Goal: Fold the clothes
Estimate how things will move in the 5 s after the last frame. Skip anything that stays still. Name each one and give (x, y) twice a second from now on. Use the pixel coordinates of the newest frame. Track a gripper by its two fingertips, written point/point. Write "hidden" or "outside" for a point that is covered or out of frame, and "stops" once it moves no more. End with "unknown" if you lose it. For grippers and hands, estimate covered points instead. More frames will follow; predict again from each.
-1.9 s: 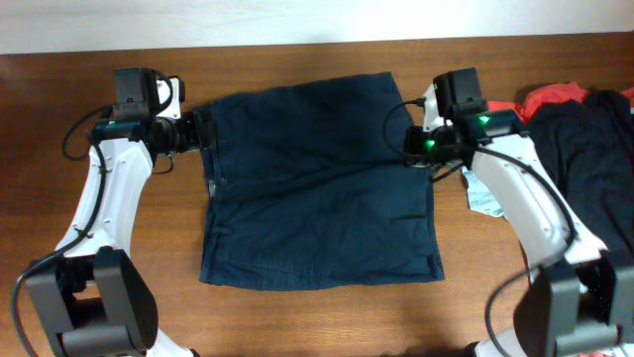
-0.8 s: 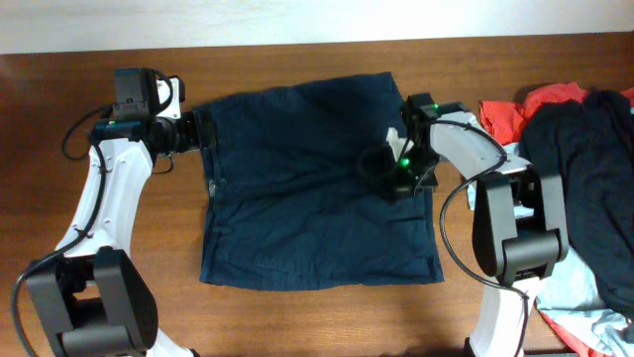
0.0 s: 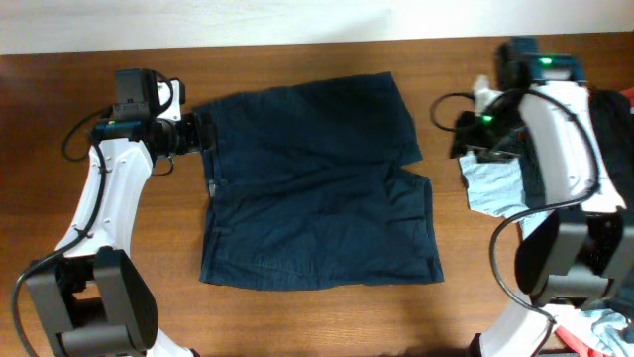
navy blue shorts: (316, 185) (316, 185) (316, 185) (315, 186) (307, 185) (296, 184) stops
robot's left gripper: (174, 139)/(211, 132) (196, 160)/(210, 157) (213, 178)/(223, 175) (219, 172)/(219, 172) (200, 175)/(200, 175) (193, 176)/(193, 176) stops
robot's right gripper: (455, 155)/(482, 160) (471, 151)/(517, 164) (471, 148)/(518, 160) (471, 148)/(518, 160) (471, 148)/(518, 160) (471, 148)/(518, 160) (469, 125)/(514, 136) (408, 127)/(434, 125) (396, 136)/(415, 133) (370, 141)/(389, 134) (386, 111)/(408, 104)

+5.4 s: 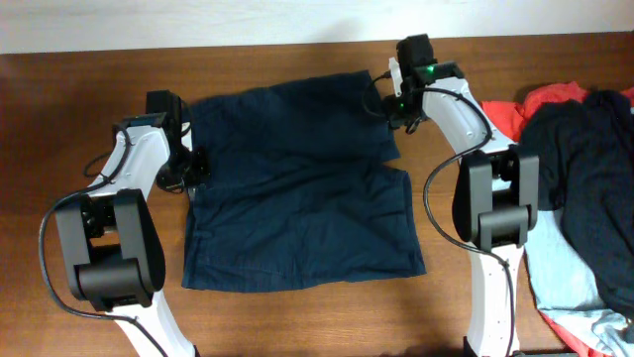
robot's left gripper: (194, 180)/(194, 180) (194, 181)/(194, 181) (194, 181)/(194, 181) (194, 181)/(194, 181) (194, 181)/(194, 181) (192, 181)/(192, 181) (182, 181)/(182, 181) (175, 182)/(181, 181) (160, 185)/(193, 177) (160, 183)/(196, 174) (162, 183)/(198, 174)
robot's right gripper: (392, 119)/(414, 113) (386, 119)/(408, 114) (388, 114)/(410, 110) (388, 122)/(409, 117) (387, 121)/(409, 116) (388, 121)/(408, 117) (389, 120)/(408, 116) (392, 118)/(412, 115) (403, 116)/(438, 110) (404, 156)/(440, 154) (401, 168)/(435, 165)

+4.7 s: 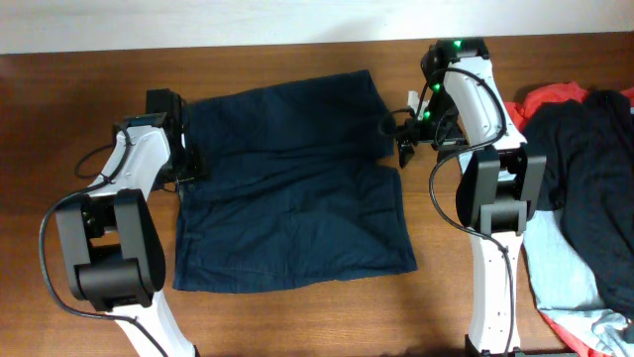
robot's right gripper: (402, 166)/(437, 164) (399, 172)/(433, 169) (395, 172)/(427, 168) (395, 160)/(426, 155) (430, 150)/(468, 151) (401, 176)/(437, 173) (396, 182)/(431, 178) (399, 175)/(432, 171) (399, 174)/(432, 169) (401, 183)/(435, 178) (394, 175)/(429, 171)

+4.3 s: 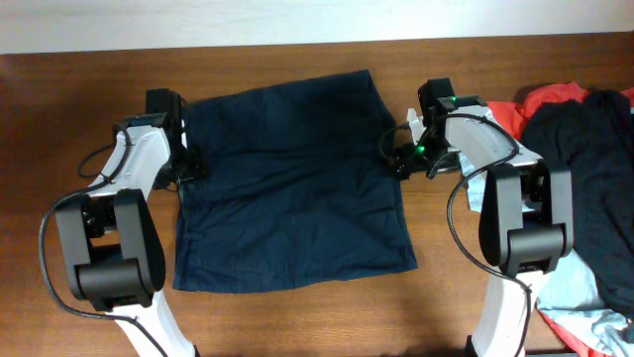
robot's right gripper: (400, 178)/(434, 173) (397, 178)/(431, 175) (396, 176)/(431, 172) (399, 174)/(435, 169) (403, 186)/(442, 182) (397, 186)/(436, 181) (403, 181)/(444, 175) (393, 186)/(433, 178) (392, 190)/(433, 183) (396, 185)/(438, 179) (397, 185)/(439, 179)

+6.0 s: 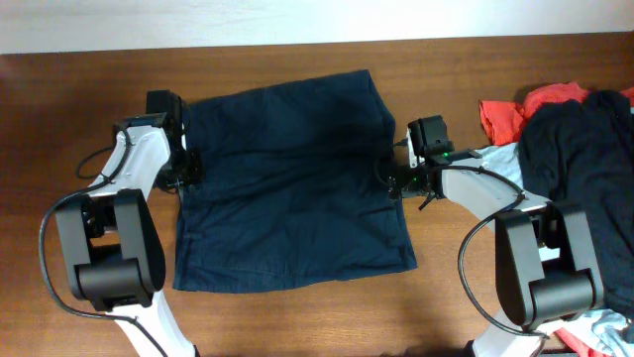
robot's left gripper: (174, 182)/(189, 179) (178, 177)/(191, 174) (177, 176)/(188, 172) (186, 180)/(187, 180) (181, 181)/(181, 181) (179, 182)/(179, 182) (176, 182)/(176, 182) (169, 184)/(169, 184) (151, 185)/(175, 179) (135, 135)/(171, 121) (127, 141)/(127, 141)
robot's right gripper: (397, 185)/(439, 179) (397, 185)/(439, 179) (397, 185)/(439, 179) (397, 185)/(439, 179) (397, 185)/(439, 179) (397, 185)/(439, 179) (397, 185)/(439, 179) (397, 185)/(439, 179) (396, 184)/(438, 178) (385, 142)/(416, 135) (355, 117)/(355, 117)

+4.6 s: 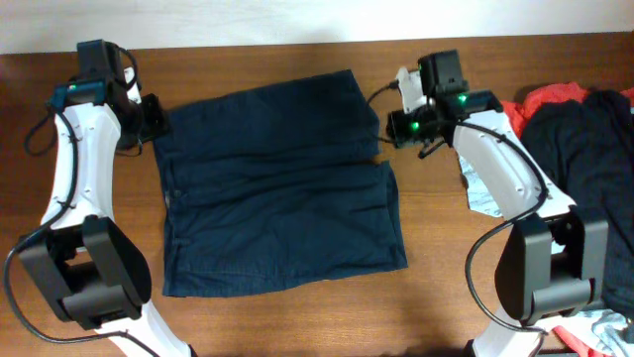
navy blue shorts: (277, 187) (277, 187) (277, 187) (282, 186) (294, 184) (300, 182) stops
robot's left gripper: (145, 134)/(161, 126) (125, 146)/(125, 146) (139, 172)/(139, 172) (141, 177)/(141, 177) (143, 177)/(143, 177) (145, 165)/(145, 165) (169, 180)/(169, 180) (183, 206)/(184, 205) (186, 256)/(213, 239) (178, 255)/(208, 238) (175, 256)/(208, 238)
robot's right gripper: (389, 129)/(401, 126) (339, 120)/(339, 120) (327, 110)/(327, 110) (350, 121)/(350, 121) (391, 115)/(391, 115) (396, 92)/(402, 90) (431, 123)/(434, 123) (442, 199)/(452, 199) (415, 261)/(446, 266) (404, 278)/(432, 286) (400, 277)/(426, 288)

